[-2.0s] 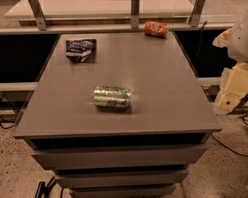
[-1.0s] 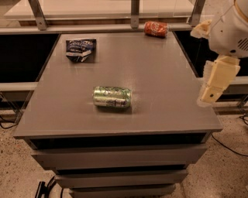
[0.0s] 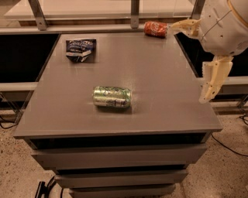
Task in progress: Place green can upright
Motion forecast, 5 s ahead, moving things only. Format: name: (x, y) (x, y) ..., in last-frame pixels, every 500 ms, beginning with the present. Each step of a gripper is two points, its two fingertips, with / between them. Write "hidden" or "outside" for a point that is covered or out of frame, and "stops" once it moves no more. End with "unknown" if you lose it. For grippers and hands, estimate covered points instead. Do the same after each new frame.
robot gripper: (169, 30)/(202, 101) (156, 35)/(198, 103) (143, 41)/(194, 105) (137, 48)/(194, 104) (131, 55)/(195, 102) (123, 64)/(193, 99) (113, 75)/(185, 93) (112, 78)/(185, 91) (106, 85)/(177, 84) (100, 92)/(166, 77) (99, 96)/(158, 73)

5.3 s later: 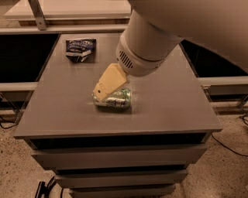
robot gripper: (98, 99)/(152, 71) (95, 101)/(140, 68) (93, 105)/(127, 67) (94, 105)/(125, 67) (97, 109)/(123, 68) (100, 113)/(119, 71) (103, 118)/(118, 74) (103, 123)/(117, 78) (102, 126)/(116, 81) (103, 124)/(116, 81) (104, 122)/(117, 82)

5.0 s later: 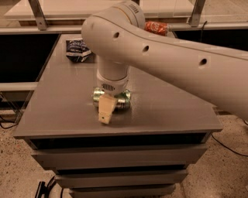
green can: (112, 98) (112, 96) (111, 88) (113, 88) (118, 89) (118, 89) (118, 88) (123, 86) (123, 86) (124, 85) (127, 84)
robot gripper: (104, 122)/(117, 82) (108, 112)/(116, 88) (107, 103)/(115, 83) (108, 103)/(117, 83) (111, 102)/(124, 84) (110, 102)/(125, 85) (109, 100)/(127, 85) (113, 96)/(133, 85) (112, 95)/(134, 86) (113, 94)/(135, 86) (115, 92)/(139, 87)

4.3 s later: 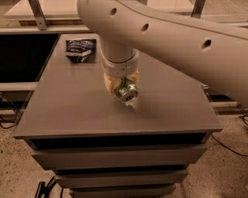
green can: (123, 86) (126, 85) (129, 83) (134, 82) (140, 84) (145, 85) (145, 83) (146, 81) (149, 79) (153, 80) (158, 84)
robot gripper: (112, 95)/(134, 86) (115, 93)/(138, 87) (117, 89)/(142, 87) (121, 87)/(146, 88) (128, 85)/(153, 90) (134, 84)/(157, 92) (135, 82)/(156, 92) (137, 79)/(155, 92) (142, 76)/(155, 92) (149, 76)/(157, 94) (156, 78)/(158, 98)

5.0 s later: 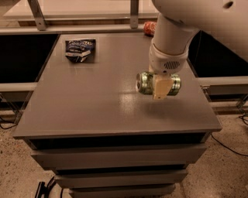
green can: (158, 84) (159, 86) (158, 84) (156, 81) (154, 78) (153, 76) (150, 75) (147, 76) (145, 77) (143, 78) (143, 80)
robot gripper: (156, 78)/(158, 98) (155, 80)/(156, 101) (153, 79)/(153, 98) (150, 75)/(149, 94) (147, 72)/(146, 90) (146, 69)/(144, 86) (143, 69)/(140, 84) (140, 69)/(137, 85) (138, 70)/(135, 85) (137, 71)/(133, 86) (137, 73)/(132, 88)

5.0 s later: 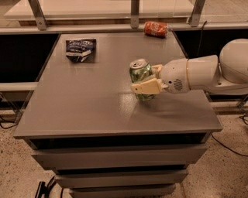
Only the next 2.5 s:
green can: (143, 80) (143, 83) (143, 85) (144, 86) (146, 89) (146, 89)
robot gripper: (137, 73)/(132, 88) (138, 75)/(132, 90) (138, 77)/(133, 92) (140, 78)/(134, 96) (145, 77)/(136, 105) (151, 75)/(140, 110)

